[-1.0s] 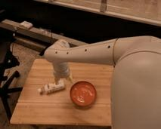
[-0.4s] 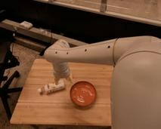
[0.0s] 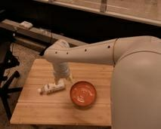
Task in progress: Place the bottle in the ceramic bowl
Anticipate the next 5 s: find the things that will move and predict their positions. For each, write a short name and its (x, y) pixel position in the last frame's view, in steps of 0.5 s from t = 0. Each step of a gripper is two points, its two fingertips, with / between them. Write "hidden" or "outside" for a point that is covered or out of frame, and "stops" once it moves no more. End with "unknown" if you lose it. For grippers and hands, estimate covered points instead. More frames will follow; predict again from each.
white plastic bottle: (52, 88) (52, 88) (52, 88) (52, 88) (52, 88) (52, 88) (52, 88) (52, 88) (52, 88) (51, 87) (53, 82)
robot's right gripper: (56, 85)/(72, 83) (56, 85)/(72, 83) (56, 85)/(72, 83) (52, 87)/(65, 79) (50, 88)/(58, 77) (49, 89)/(54, 77) (49, 92)/(53, 80) (49, 93)/(52, 81) (49, 94)/(52, 84) (50, 90)/(50, 88) (49, 83)/(49, 82)

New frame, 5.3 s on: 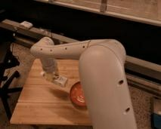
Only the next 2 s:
white plastic bottle: (55, 79) (68, 81) (77, 83) (79, 86) (81, 88)
robot's right gripper: (53, 79)/(54, 78) (68, 80)/(68, 79) (77, 83)/(78, 82) (76, 91)/(82, 83) (74, 94)/(84, 82)

